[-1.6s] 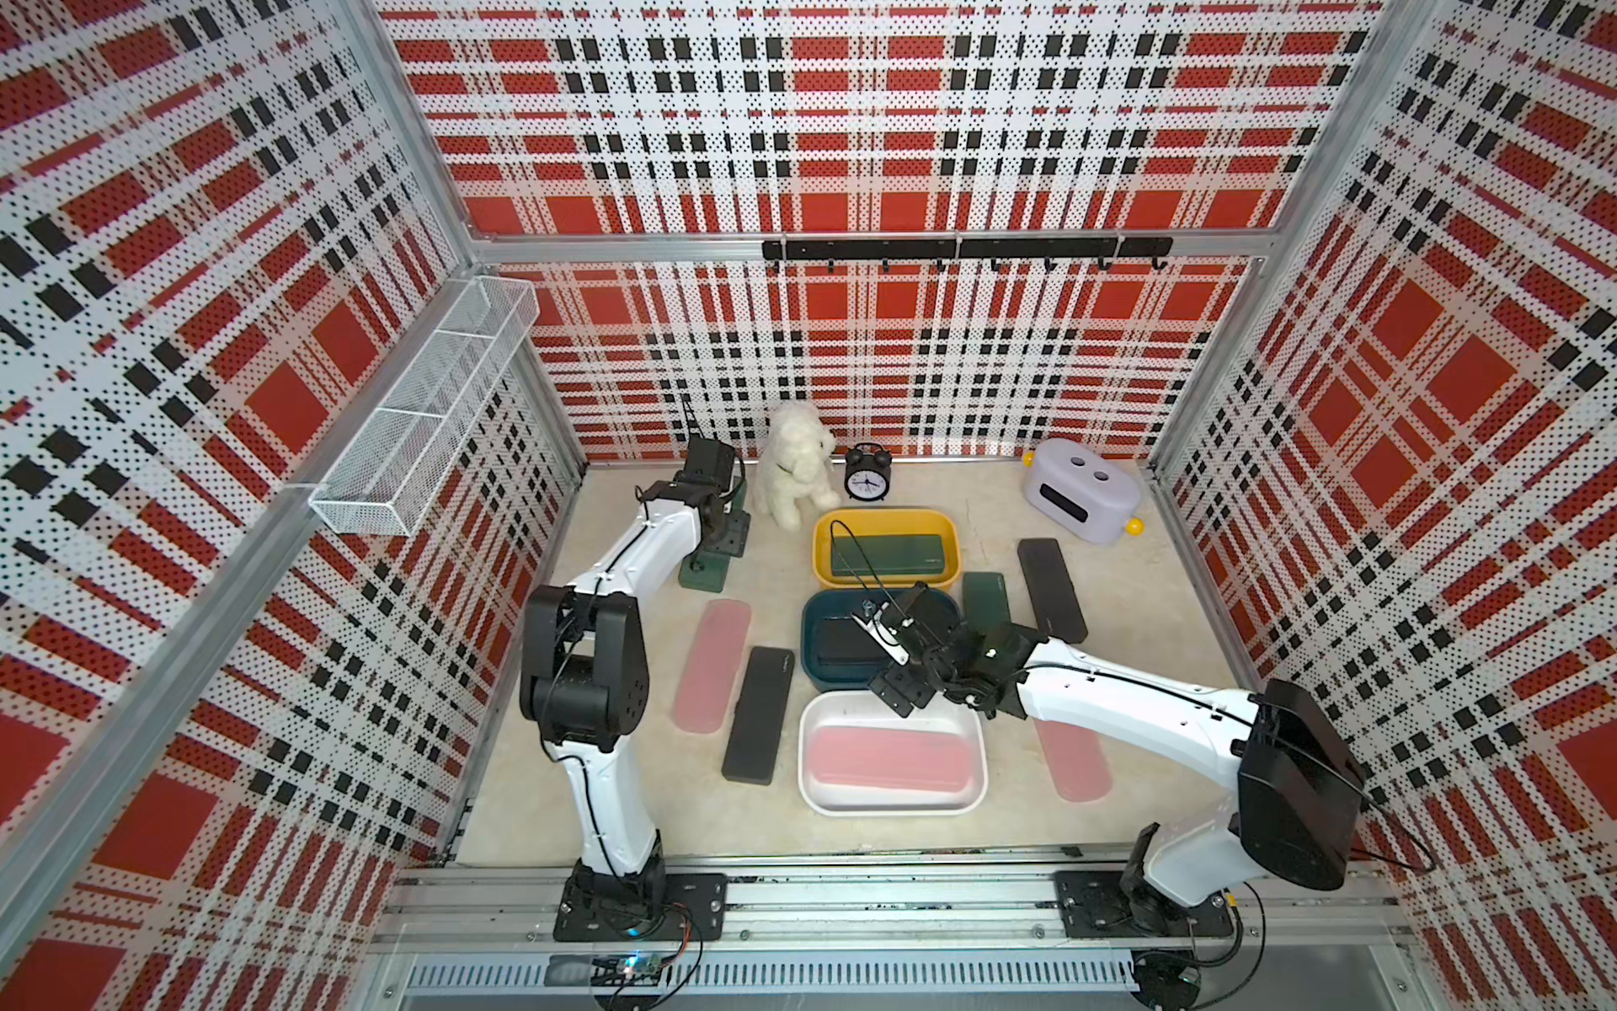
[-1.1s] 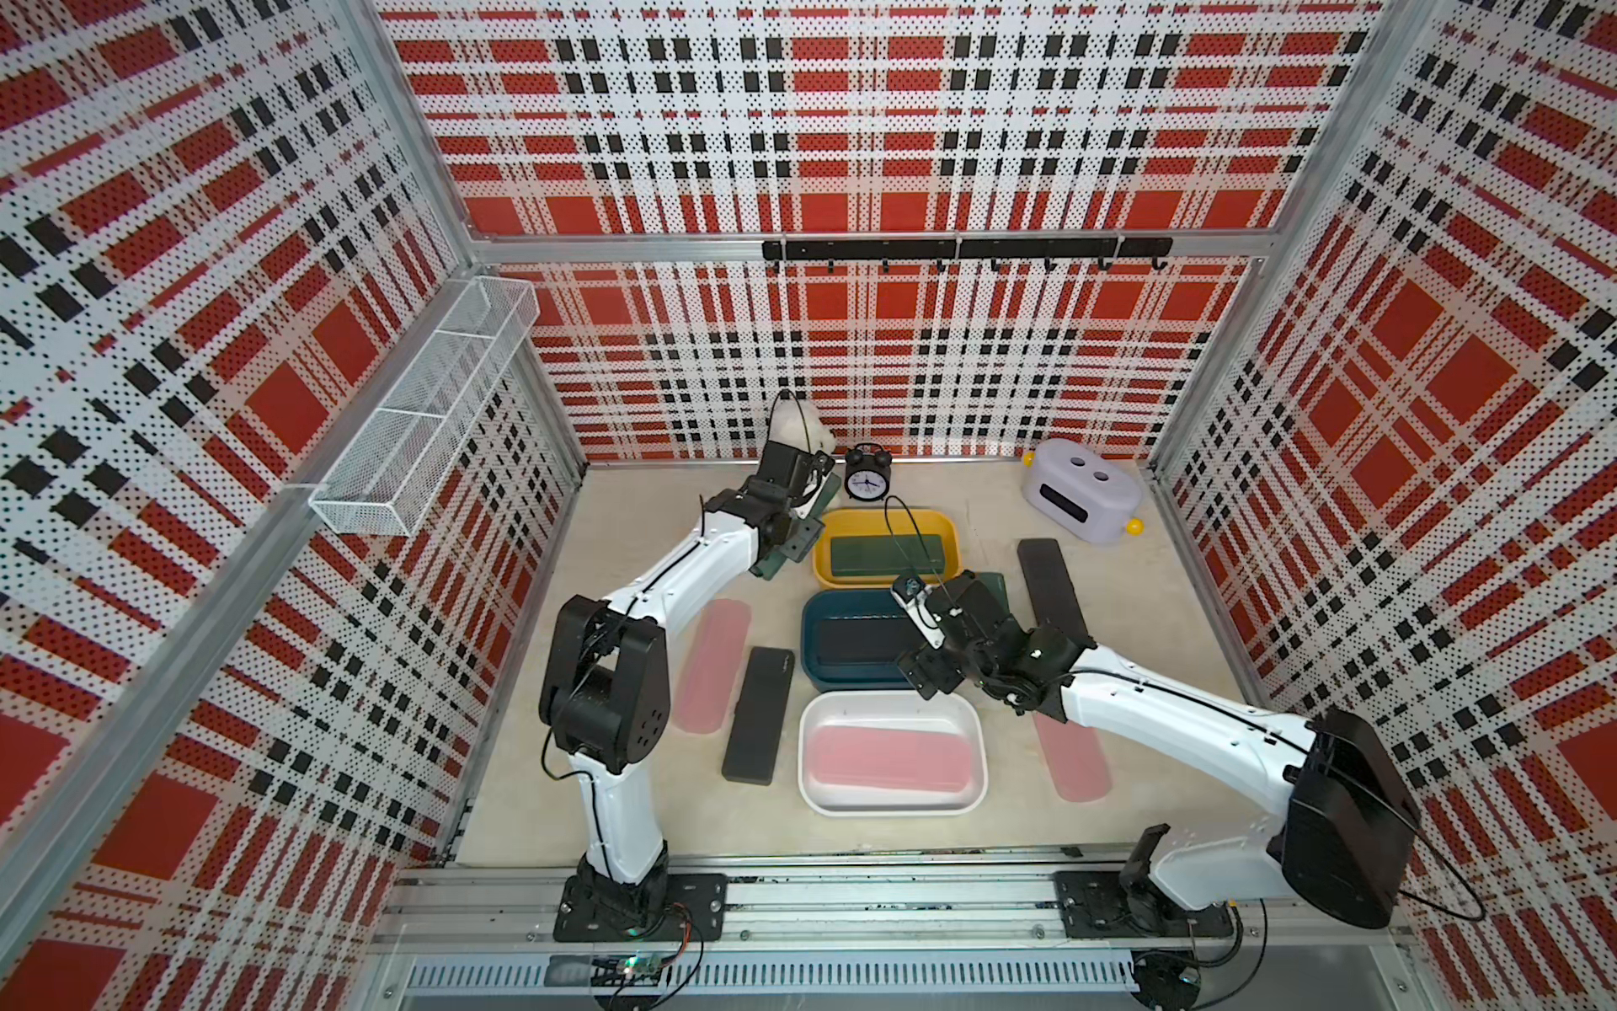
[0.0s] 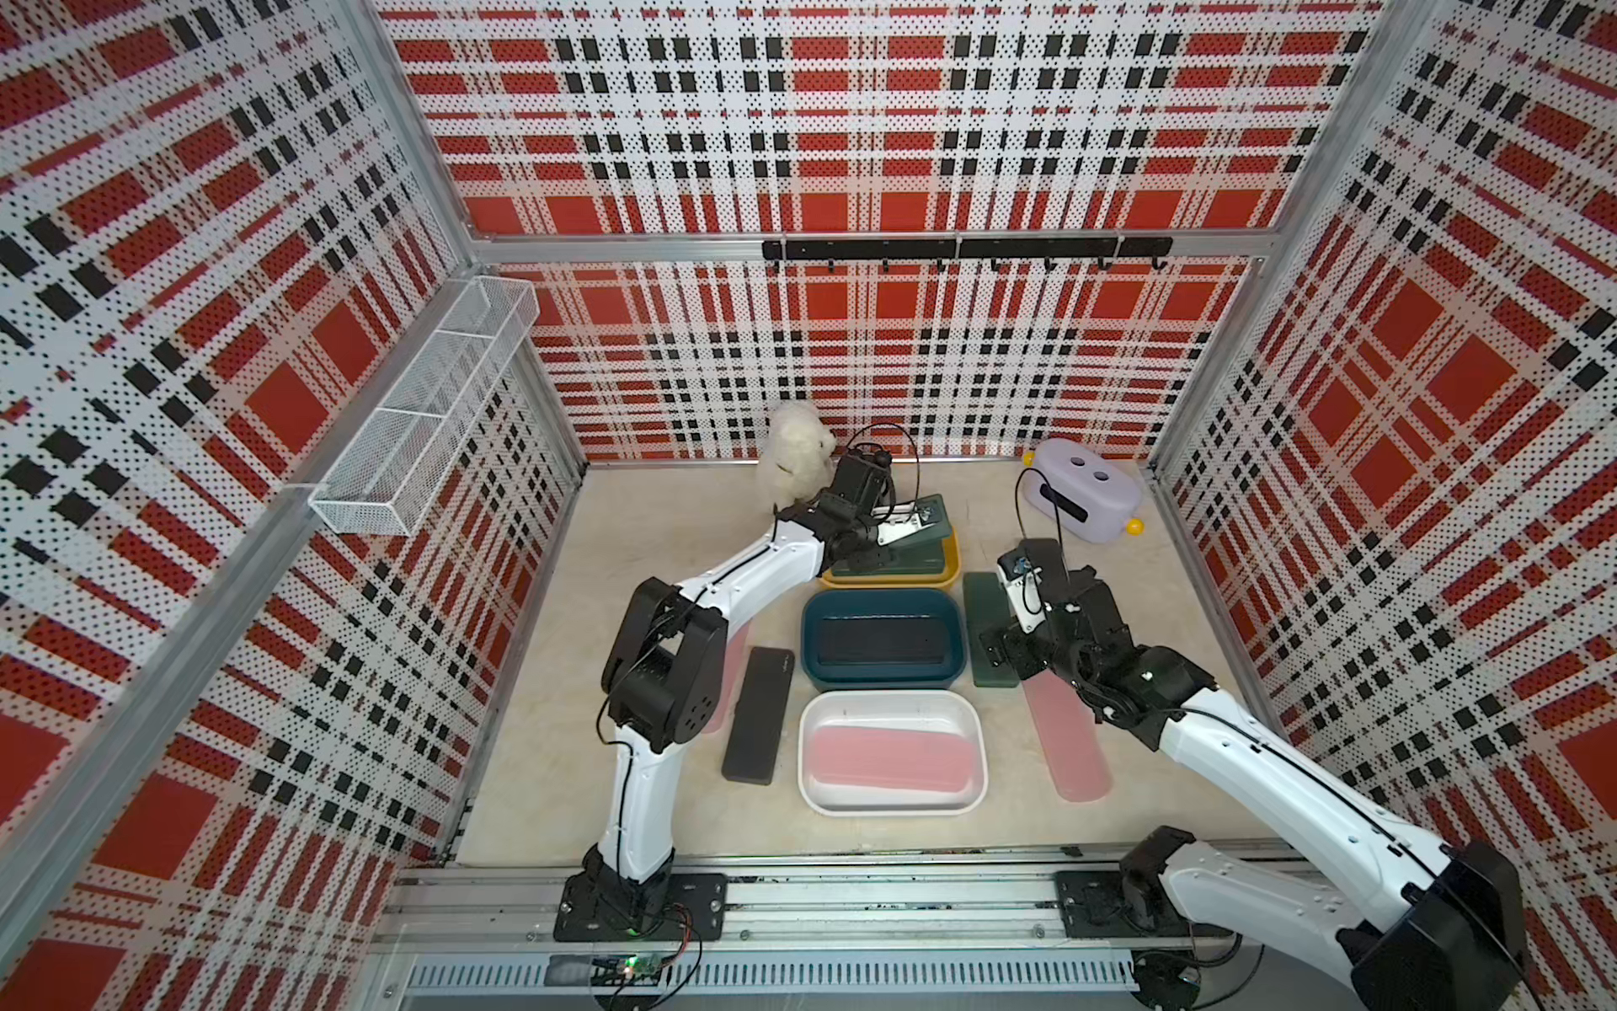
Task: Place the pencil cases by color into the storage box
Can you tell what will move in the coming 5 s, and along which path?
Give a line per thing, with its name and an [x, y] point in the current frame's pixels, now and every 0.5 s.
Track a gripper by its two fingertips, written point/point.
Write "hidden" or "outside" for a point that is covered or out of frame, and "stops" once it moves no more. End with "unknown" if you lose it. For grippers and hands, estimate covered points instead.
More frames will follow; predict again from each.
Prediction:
right gripper: [995, 660]/[1046, 632] [995, 661]/[1046, 634] [995, 662]/[1046, 634] [995, 662]/[1046, 634] [994, 662]/[1045, 634] [992, 661]/[1042, 633] [988, 658]/[1039, 630] [985, 654]/[1036, 626] [988, 649]/[1039, 623] [1002, 637]/[1053, 619] [1022, 620]/[1075, 609]

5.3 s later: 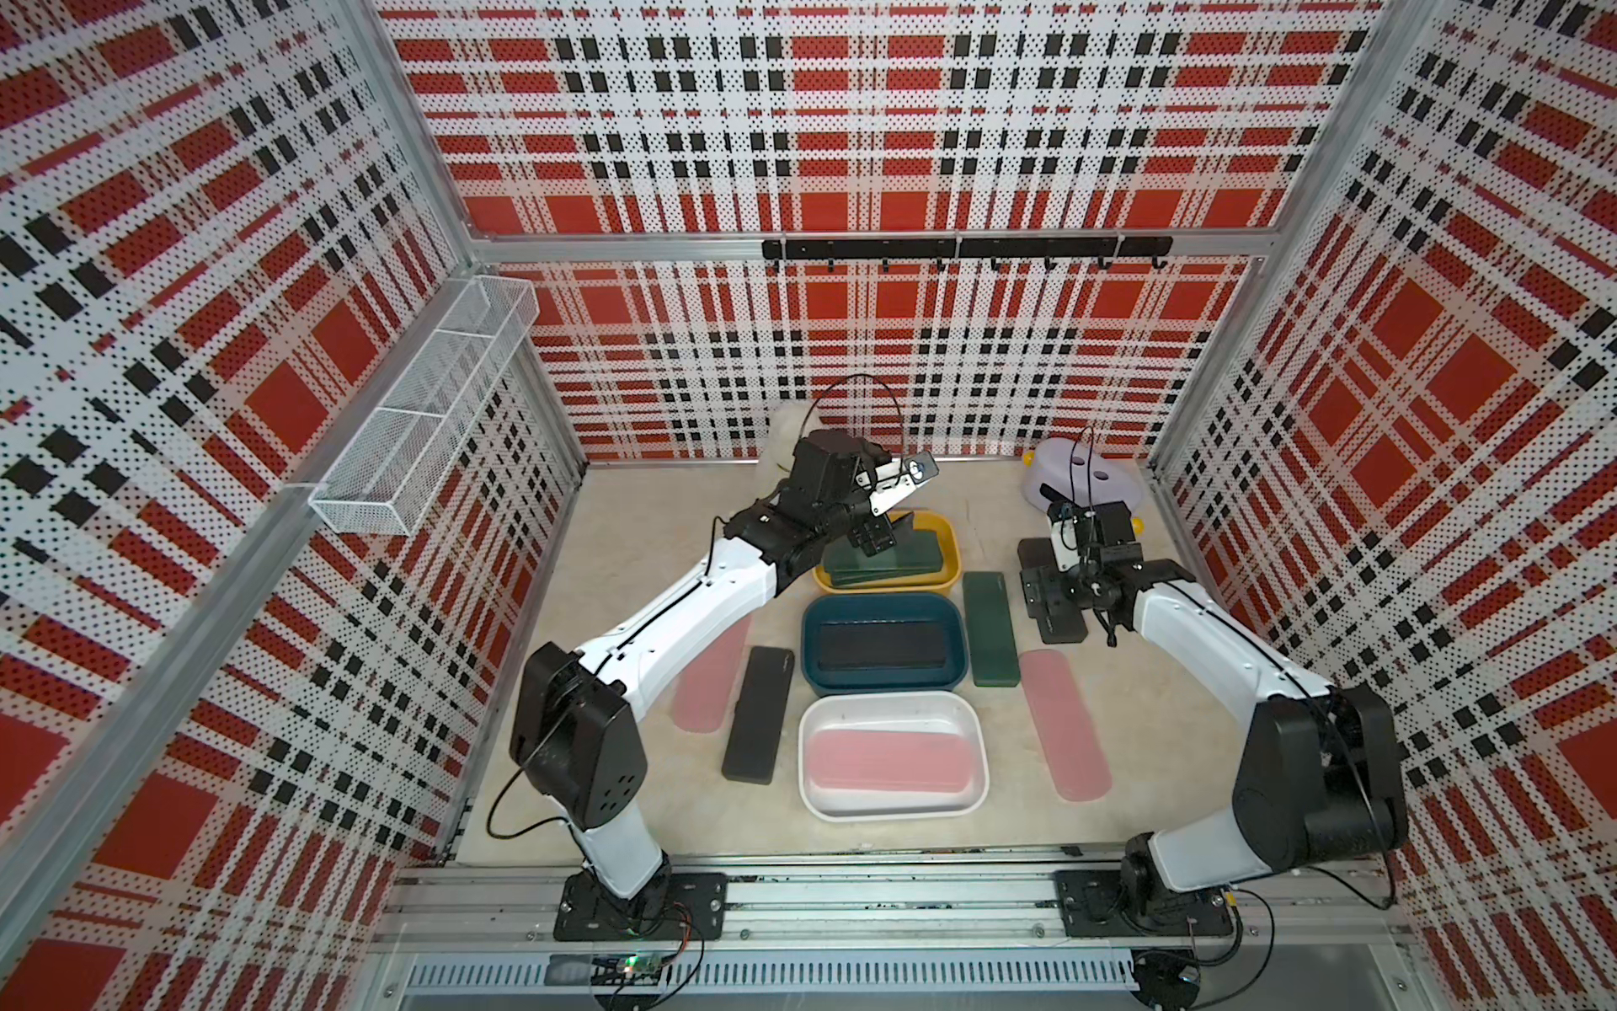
black pencil case: [1051, 589] [1051, 589] [1051, 589] [1053, 589] [1052, 589] [1048, 556] [1018, 550] [959, 572] [919, 599] [889, 619] [888, 622]
left gripper: [857, 508]/[879, 548] [824, 518]/[854, 538] [788, 518]/[833, 526] [772, 518]/[819, 524] [759, 516]/[811, 518] [738, 521]/[791, 511] [722, 523]/[777, 512] [708, 524]/[761, 511] [702, 528]/[753, 514] [695, 533]/[745, 516] [687, 536]/[736, 517]
right gripper: [1031, 602]/[1084, 594] [1036, 581]/[1089, 576] [1024, 593]/[1082, 583] [1029, 596]/[1079, 586] [1031, 596]/[1077, 585] [1036, 571]/[1079, 554] [1021, 571]/[1054, 545] [979, 599]/[1001, 564] [947, 620]/[957, 582] [922, 637]/[925, 596] [918, 640]/[920, 600]

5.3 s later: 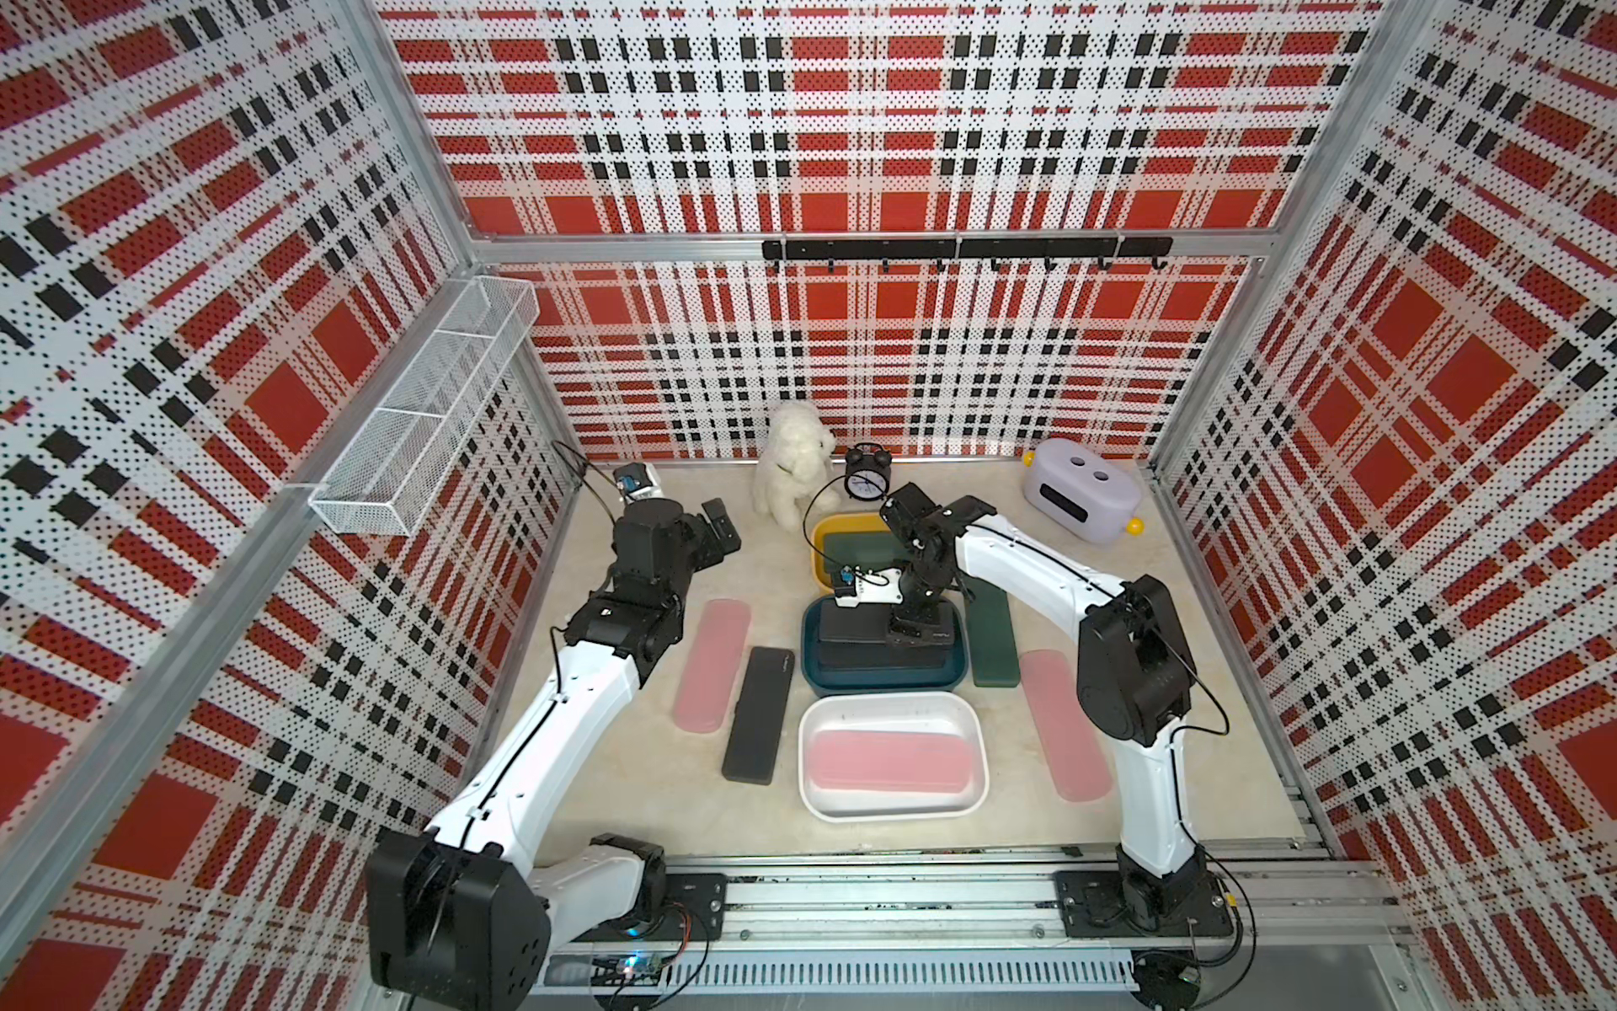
left gripper: [682, 538]/[730, 518] [682, 538]/[730, 519] [682, 539]/[731, 522] [683, 542]/[733, 524] [685, 543]/[733, 527] [683, 549]/[733, 536] [681, 567]/[733, 559] [689, 610]/[744, 605] [691, 635]/[751, 635] [684, 647]/[751, 652] [680, 650]/[744, 656]

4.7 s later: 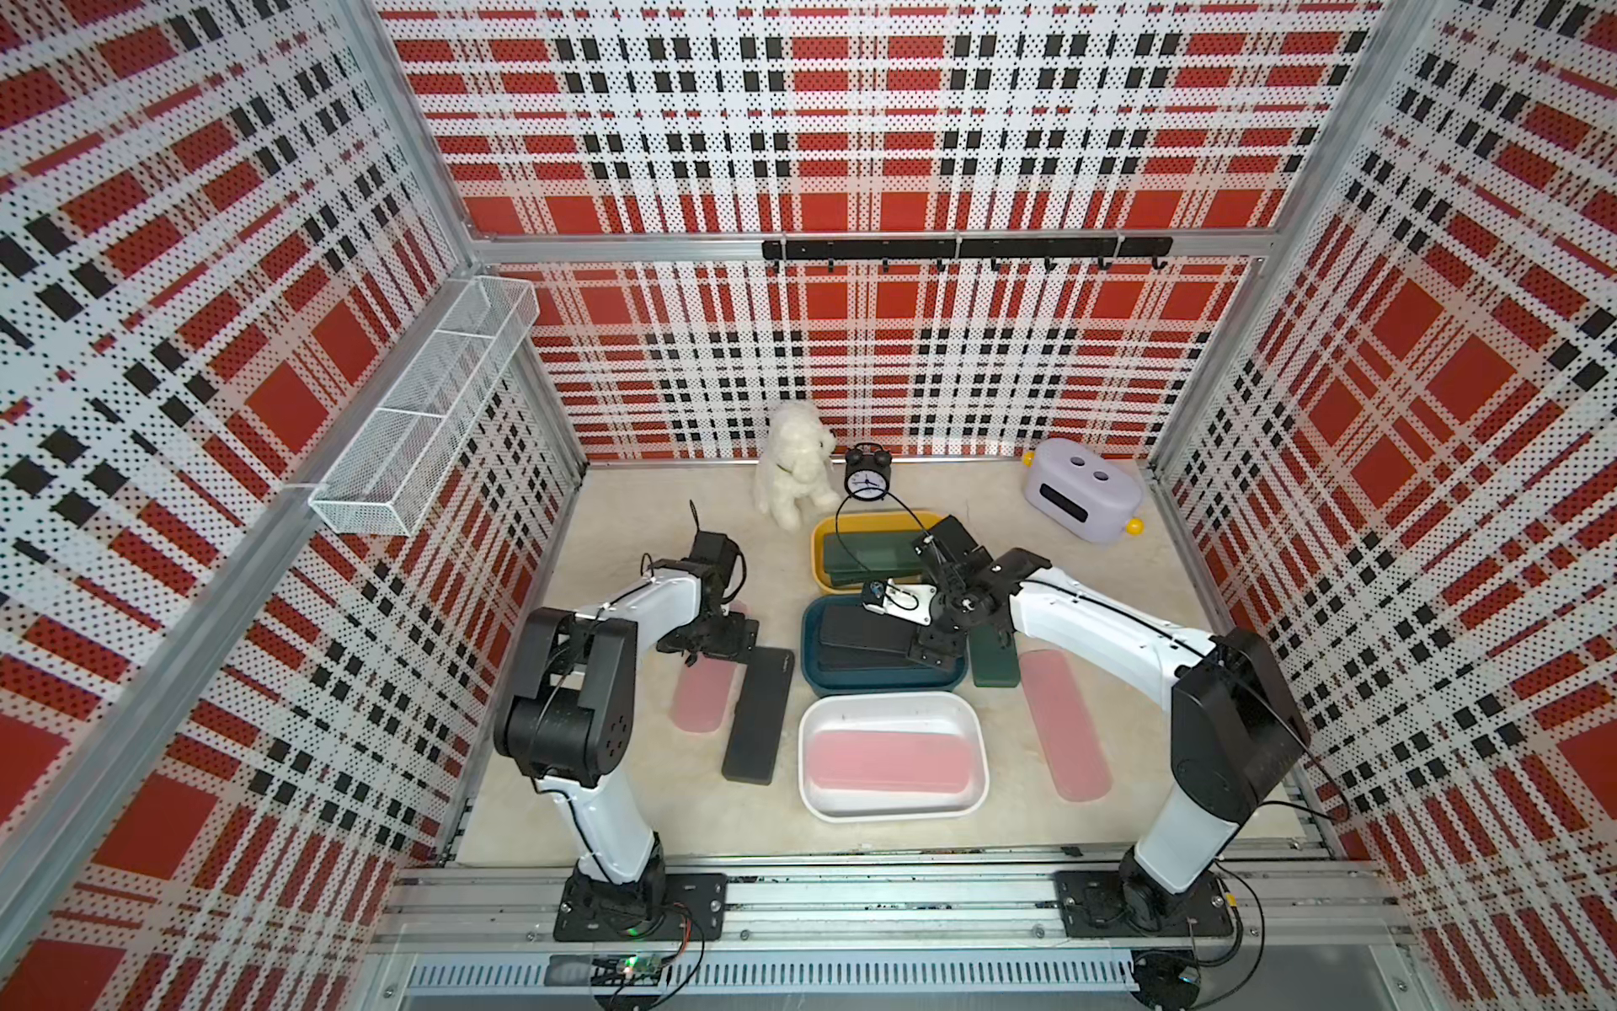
pink pencil case: [710, 665] [707, 665] [690, 652] [750, 604] [818, 606] [875, 641] [890, 700] [891, 733] [886, 744] stops
left gripper: [680, 650]/[750, 657] [680, 650]/[740, 655] [667, 634]/[723, 639] [728, 594]/[783, 604] [793, 596]/[838, 625] [861, 626]/[898, 672] [893, 681]/[912, 743] [904, 722]/[914, 778] [902, 728]/[910, 790] [903, 730]/[910, 798] [906, 726]/[915, 804]
right gripper: [927, 662]/[947, 612] [927, 662]/[947, 612] [932, 655]/[958, 607] [973, 617]/[1011, 584] [994, 621]/[1039, 594] [1004, 611]/[1052, 589] [1016, 607]/[1066, 589] stops

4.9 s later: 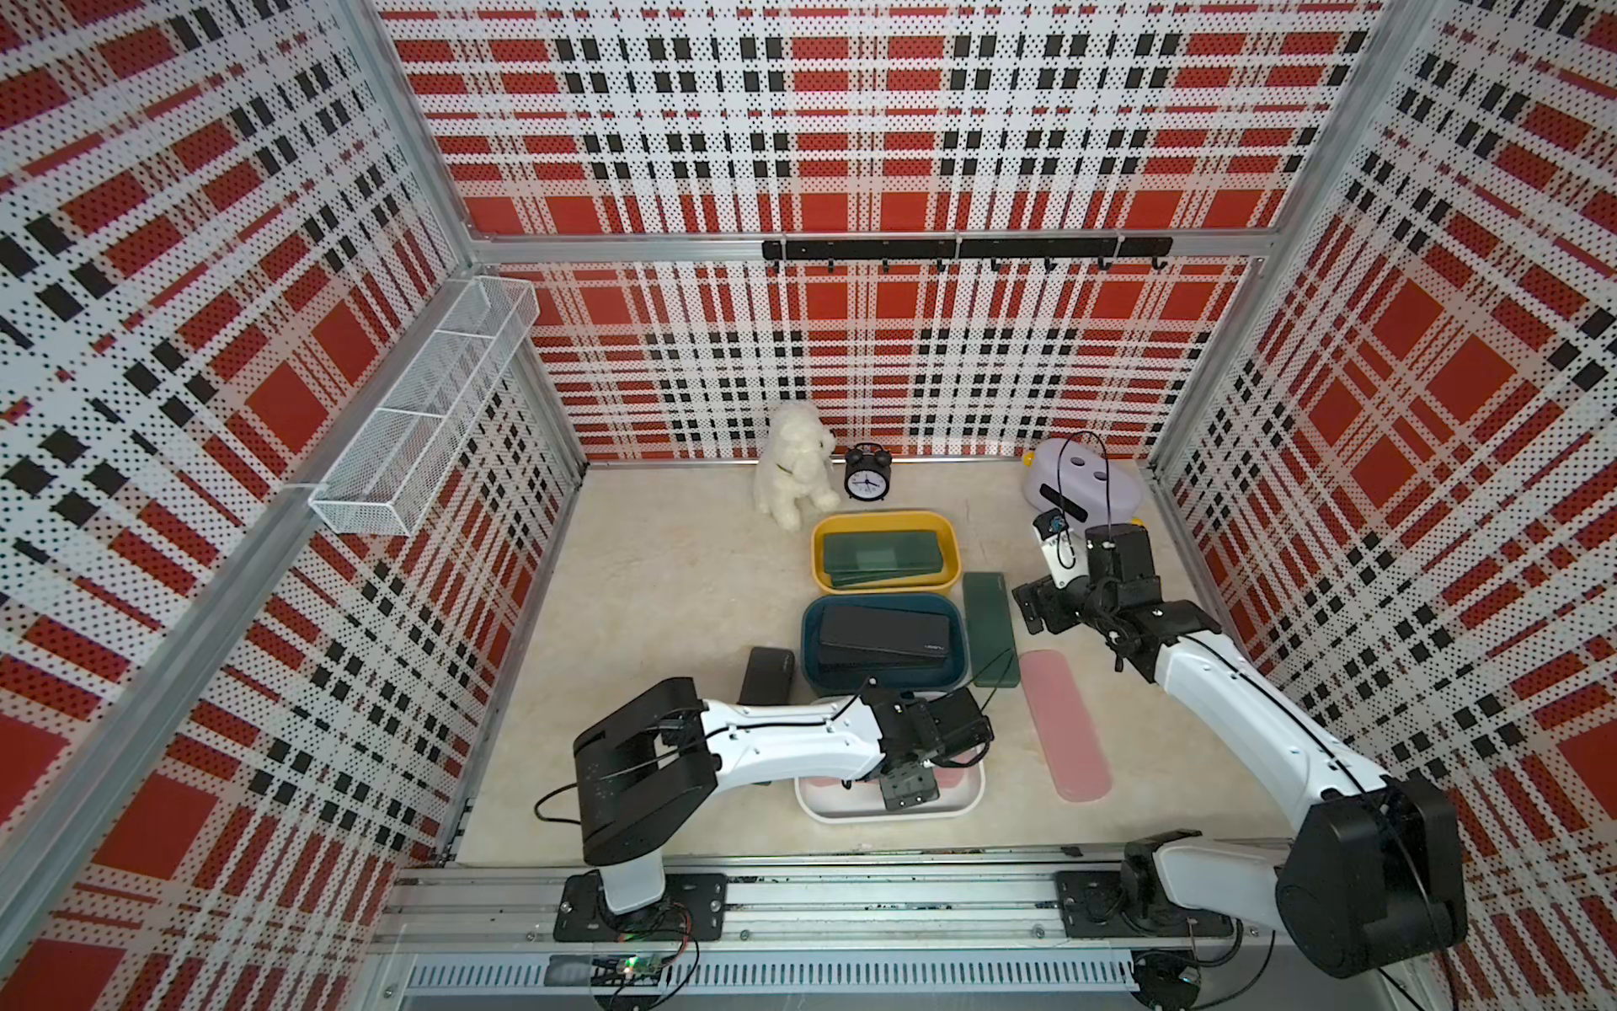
left gripper: [905, 728]/[912, 804] [912, 721]/[922, 804] [871, 693]/[899, 750] [827, 663]/[873, 692] [786, 626]/[842, 635] [772, 618]/[828, 623] stops
right gripper: [1023, 612]/[1074, 596] [1023, 612]/[1074, 596] [1026, 618]/[1078, 603] [1029, 624]/[1082, 611] [1031, 639]/[1084, 626] [1033, 662]/[1086, 644] [1033, 687]/[1087, 664] [1033, 702]/[1089, 677] [1029, 701]/[1087, 677] stops

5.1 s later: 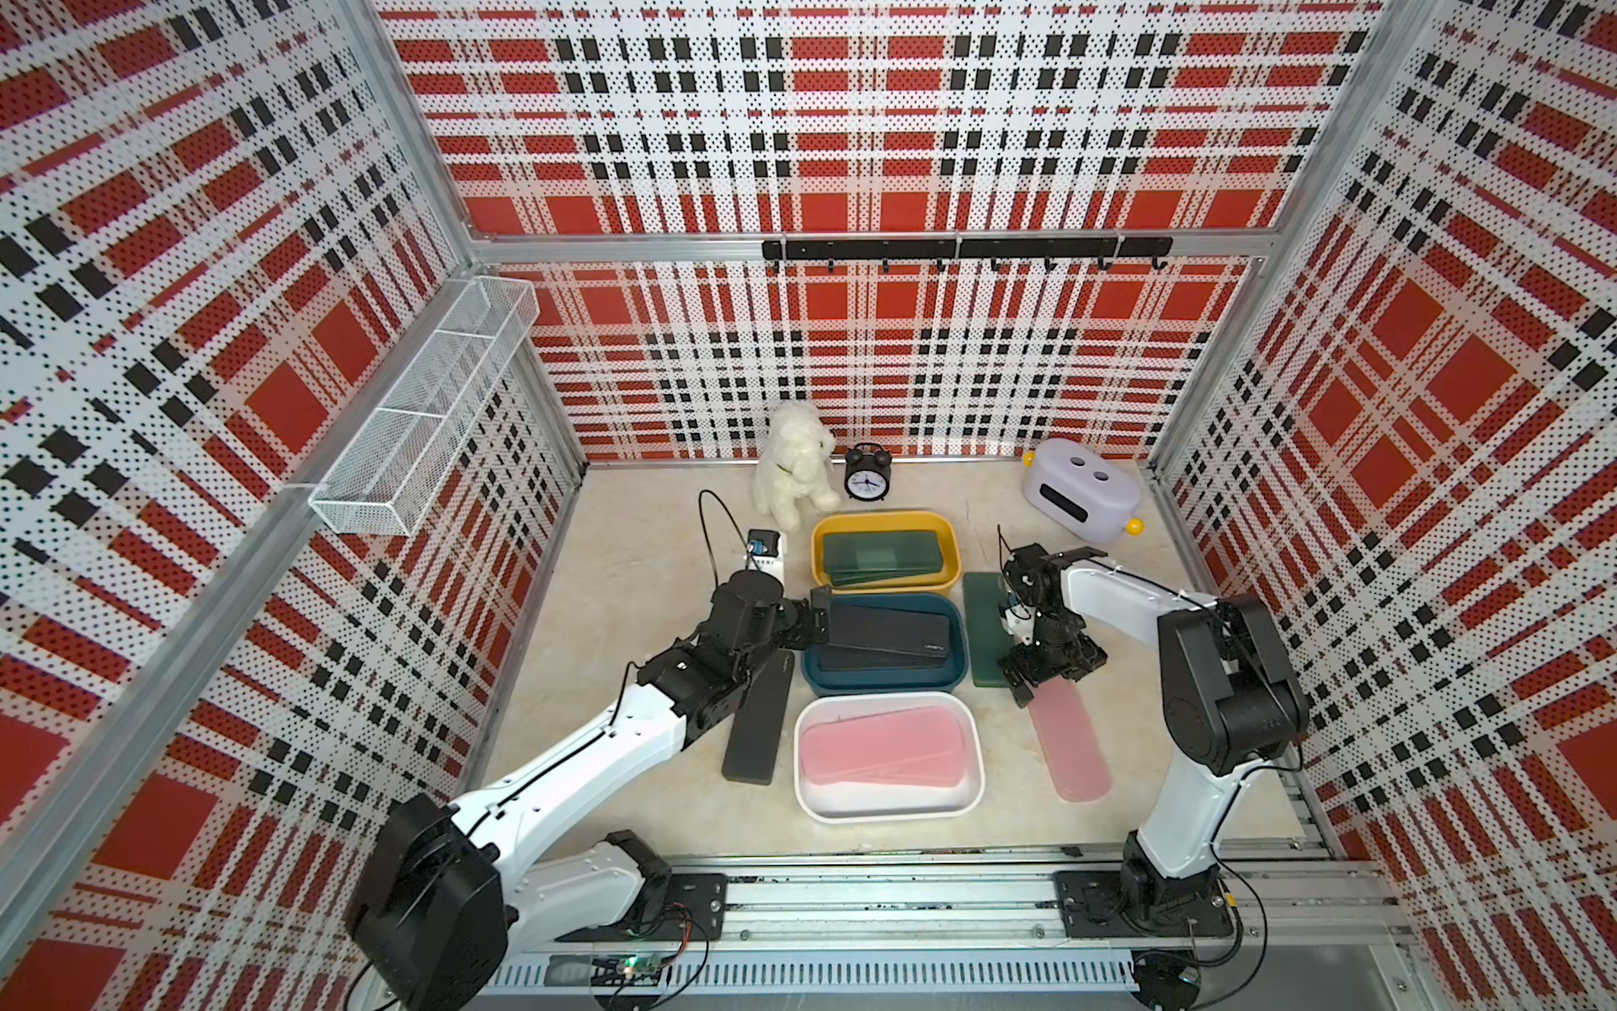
pink pencil case: [1064, 725] [1061, 725] [1076, 723] [1079, 691] [1037, 668] [978, 670] [932, 700] [897, 736] [887, 753] [888, 765] [889, 771]
left gripper: [771, 612]/[824, 617] [771, 612]/[824, 619] [771, 612]/[824, 619] [767, 610]/[822, 613] [758, 604]/[813, 606] [733, 594]/[788, 589] [705, 591]/[758, 581] [664, 586]/[712, 569] [651, 586]/[697, 567] stops
right gripper: [1018, 695]/[1081, 675] [1021, 700]/[1076, 680] [1033, 696]/[1080, 676] [1034, 667]/[1079, 642] [998, 659]/[1030, 624] [945, 682]/[963, 637] [902, 720]/[910, 672] [867, 756]/[869, 705] [853, 778]/[855, 725] [852, 792]/[853, 737] [854, 801]/[854, 743]

